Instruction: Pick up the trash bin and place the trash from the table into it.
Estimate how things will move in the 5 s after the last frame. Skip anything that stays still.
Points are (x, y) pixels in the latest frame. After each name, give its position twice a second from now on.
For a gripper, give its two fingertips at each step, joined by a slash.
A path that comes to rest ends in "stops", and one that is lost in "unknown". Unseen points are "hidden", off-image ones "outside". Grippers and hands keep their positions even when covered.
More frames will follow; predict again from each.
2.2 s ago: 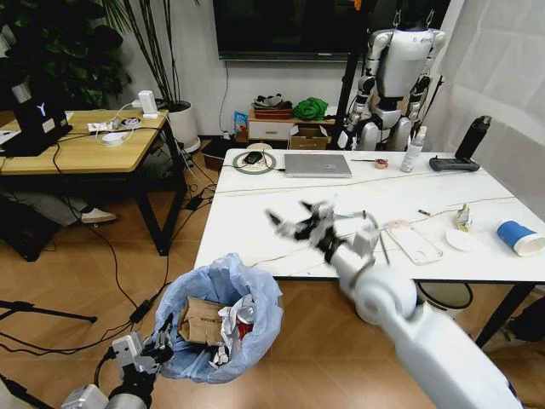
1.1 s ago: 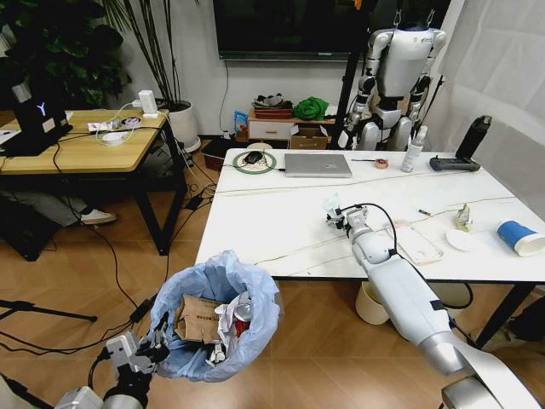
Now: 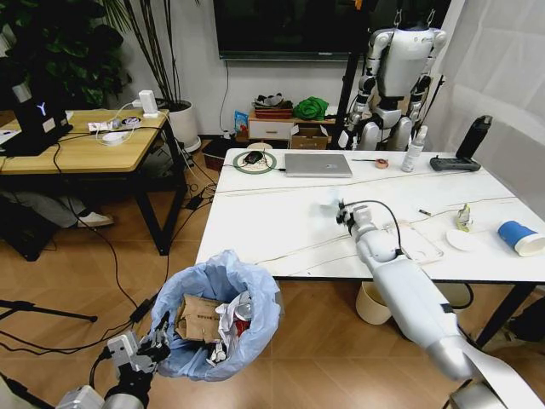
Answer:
trash bin with blue liner: (215, 316) (215, 316) (217, 316) (219, 317) (225, 323) (230, 343) (229, 347) stops
light blue face mask: (332, 199) (276, 185) (232, 266) (202, 341) (212, 345) (219, 364) (220, 367) (221, 366) stops
clear phone case: (414, 242) (414, 242) (414, 242) (414, 242) (414, 242) (414, 242) (414, 242) (402, 242) (388, 242) (372, 242) (355, 242)
small dark battery: hidden (364, 215) (364, 215) (364, 215) (364, 215) (364, 215) (364, 215) (354, 215) (341, 215) (327, 215) (312, 215)
blue paper cup: (520, 239) (520, 239) (520, 239) (520, 239) (520, 239) (520, 239) (520, 239) (509, 239) (495, 239) (479, 239) (463, 239)
white plastic cup lid: (462, 240) (462, 240) (462, 240) (462, 240) (462, 240) (462, 240) (462, 240) (450, 240) (435, 240) (419, 240) (403, 240)
robot's left gripper: (165, 315)/(165, 315) (165, 315)/(165, 315) (164, 314)/(164, 314) (170, 315)/(170, 315) (177, 315)/(178, 315) (185, 338)/(185, 338) (183, 338)/(184, 338) (184, 339)/(184, 339) stops
robot's right gripper: (342, 208)/(342, 208) (280, 203)/(280, 203) (216, 303)/(215, 304) (277, 244)/(260, 259) (412, 238)/(380, 246) (440, 298)/(404, 295) (433, 302)/(398, 298) (432, 302)/(398, 297) (434, 300)/(401, 295) stops

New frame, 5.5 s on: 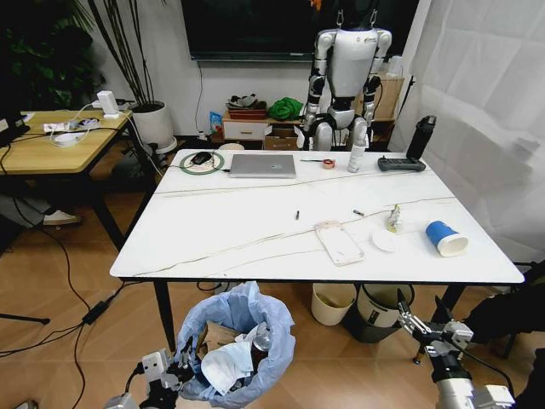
trash bin with blue liner: (234, 346) (232, 347) (227, 349) (222, 345) (221, 345) (221, 345) (223, 344) (227, 344) (224, 343) (223, 340) (223, 339)
light blue face mask: (227, 366) (225, 368) (221, 370) (216, 367) (216, 367) (216, 367) (217, 367) (221, 366) (219, 363) stops
clear phone case: (339, 242) (323, 242) (323, 242) (323, 242) (323, 242) (323, 242) (321, 242) (313, 226) (246, 262) (214, 312) (217, 334)
small dark battery: (297, 215) (283, 215) stops
blue paper cup: (446, 239) (430, 239) stops
white plastic cup lid: (387, 240) (370, 240) stops
robot's left gripper: (189, 340)/(189, 340) (187, 341)/(187, 341) (181, 348)/(181, 348) (172, 344)/(172, 344) (172, 346)/(172, 346) (172, 346)/(172, 345) (173, 343)/(173, 343) (178, 343)/(178, 343) (176, 339)/(176, 339) stops
robot's right gripper: (434, 299)/(402, 294) (425, 280)/(394, 279) (393, 247)/(365, 252) (354, 236)/(329, 248) (340, 245)/(317, 258) (334, 247)/(319, 256) (327, 250)/(326, 251) (328, 236)/(328, 237) (273, 269)/(273, 269) (240, 328)/(240, 328) (246, 321)/(242, 330)

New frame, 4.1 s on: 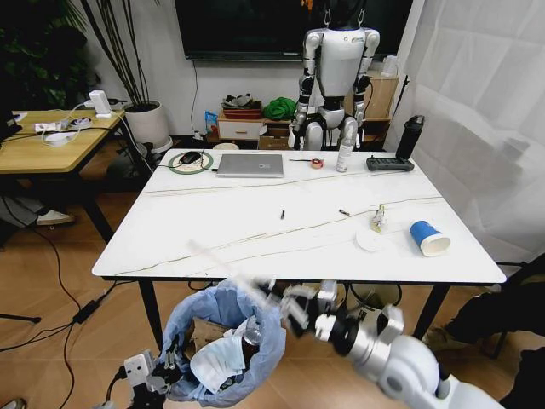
trash bin with blue liner: (223, 343) (223, 339) (222, 338) (219, 339) (215, 339) (213, 338) (213, 337) (213, 337) (213, 337) stops
clear phone case: (230, 272) (210, 322) (218, 337) (216, 340) (212, 340) (210, 339) (209, 338) (210, 338) stops
small dark battery: (283, 215) (283, 215) (283, 215) hidden hidden hidden (283, 215) (282, 215) (273, 201) (249, 229) (217, 290)
robot's left gripper: (175, 339)/(175, 338) (174, 336)/(174, 336) (175, 336)/(175, 336) (174, 340)/(174, 340) (164, 338)/(164, 338) (163, 337)/(163, 337) (163, 337)/(163, 337) (163, 336)/(163, 336) (164, 335)/(164, 335) (165, 333)/(165, 333) (165, 331)/(166, 331)
robot's right gripper: (265, 277)/(265, 277) (241, 327)/(241, 327) (250, 311)/(242, 326) (291, 225)/(268, 235) (285, 205)/(260, 211) (291, 213)/(268, 217) (289, 215)/(271, 219) (289, 217)/(283, 218) (283, 212)/(283, 212) (238, 242)/(238, 243) (215, 300)/(213, 304)

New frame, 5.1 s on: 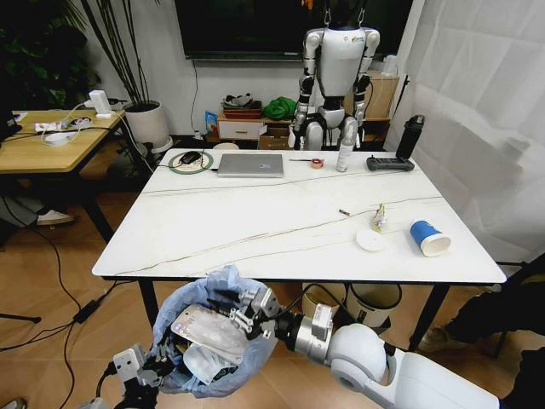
trash bin with blue liner: (215, 332) (218, 334) (225, 341) (232, 347) (234, 349) (234, 349) (234, 349) (235, 349) (236, 349) (234, 349) (231, 349)
light blue face mask: (209, 358) (212, 360) (219, 366) (224, 371) stops
clear phone case: (212, 334) (215, 336) (223, 342) (228, 348) (229, 349) (230, 349) (231, 349) (232, 350) (233, 350) (231, 351) (228, 351)
blue paper cup: (429, 239) (429, 239) (429, 239) (429, 239) (426, 239) (418, 239) (406, 239) (390, 239) (374, 239) (367, 238) (359, 238)
white plastic cup lid: (370, 240) (370, 240) (370, 240) (370, 240) (367, 240) (359, 240) (346, 240) (330, 240) (315, 240) (308, 240) (300, 240)
robot's left gripper: (166, 331)/(166, 331) (169, 333)/(169, 333) (180, 335)/(180, 335) (185, 338)/(185, 338) (187, 339)/(187, 339) (188, 339)/(188, 339) (188, 339)/(188, 339) (190, 339)/(190, 339) (190, 340)/(190, 340) (189, 344)/(189, 344) (185, 346)/(185, 346)
robot's right gripper: (220, 291)/(214, 299) (272, 255)/(250, 270) (375, 256)/(345, 264) (407, 279)/(375, 279) (411, 287)/(379, 284) (412, 285)/(381, 282) (412, 285)/(381, 282) (414, 284)/(383, 281) (414, 283)/(383, 281) (408, 268)/(380, 267) (387, 243)/(362, 242)

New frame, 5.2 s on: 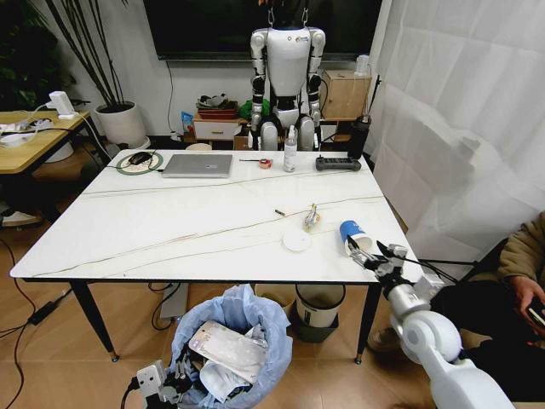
trash bin with blue liner: (230, 349) (229, 348) (229, 347) (228, 346) (228, 345) (229, 344) (228, 342) (227, 339) stops
light blue face mask: (225, 375) (224, 373) (223, 372) (223, 371) (223, 370) (223, 369) (222, 367) (222, 364) stops
clear phone case: (227, 351) (227, 350) (226, 348) (225, 347) (226, 346) (226, 345) (225, 344) (224, 342) stops
blue paper cup: (356, 238) (356, 238) (356, 238) (355, 237) (356, 236) (341, 223) (273, 269) (229, 311) (236, 322) stops
robot's left gripper: (183, 347)/(183, 347) (182, 345)/(182, 345) (180, 344)/(180, 344) (180, 343)/(180, 343) (181, 341)/(181, 341) (181, 341)/(181, 341) (180, 337)/(180, 337) stops
robot's right gripper: (375, 242)/(350, 238) (362, 241)/(338, 235) (359, 241)/(336, 235) (354, 238)/(342, 234) (349, 235)/(349, 235) (342, 220)/(342, 220) (256, 287)/(256, 287) (230, 322)/(229, 323) (244, 314)/(233, 335) (264, 298)/(247, 331) (332, 227)/(306, 233)

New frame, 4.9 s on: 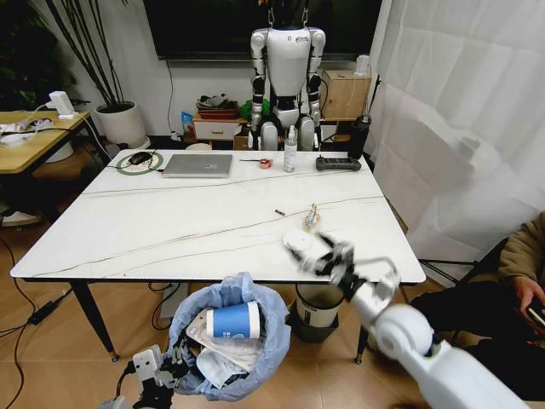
trash bin with blue liner: (229, 337) (228, 337) (227, 337) (227, 336) (227, 335) (227, 335) (227, 335) (223, 331) (220, 329) stops
light blue face mask: (223, 361) (222, 361) (221, 362) (221, 360) (221, 359) (221, 359) (221, 359) (218, 355) (216, 353) stops
clear phone case: (224, 338) (223, 338) (222, 339) (222, 337) (222, 336) (222, 336) (222, 336) (219, 333) (216, 331) stops
blue paper cup: (233, 321) (233, 321) (232, 321) (232, 320) (232, 319) (232, 319) (232, 319) (228, 315) (225, 312) stops
white plastic cup lid: (297, 240) (297, 240) (297, 240) (301, 238) (301, 239) (301, 239) (288, 229) (213, 275) (207, 314) (210, 326) (215, 331)
robot's left gripper: (181, 333)/(181, 333) (180, 333)/(180, 333) (179, 334)/(179, 334) (178, 332)/(179, 332) (179, 331)/(179, 331) (179, 332)/(179, 332) (179, 332)/(179, 332) (175, 329)/(176, 329) (173, 327)/(173, 327) stops
robot's right gripper: (318, 233)/(293, 244) (337, 245)/(311, 247) (320, 240)/(296, 240) (317, 241)/(305, 242) (309, 242)/(309, 242) (312, 238)/(312, 238) (300, 228)/(299, 228) (226, 265)/(226, 265) (214, 307)/(214, 307) (225, 316)/(225, 316) (231, 315)/(229, 318)

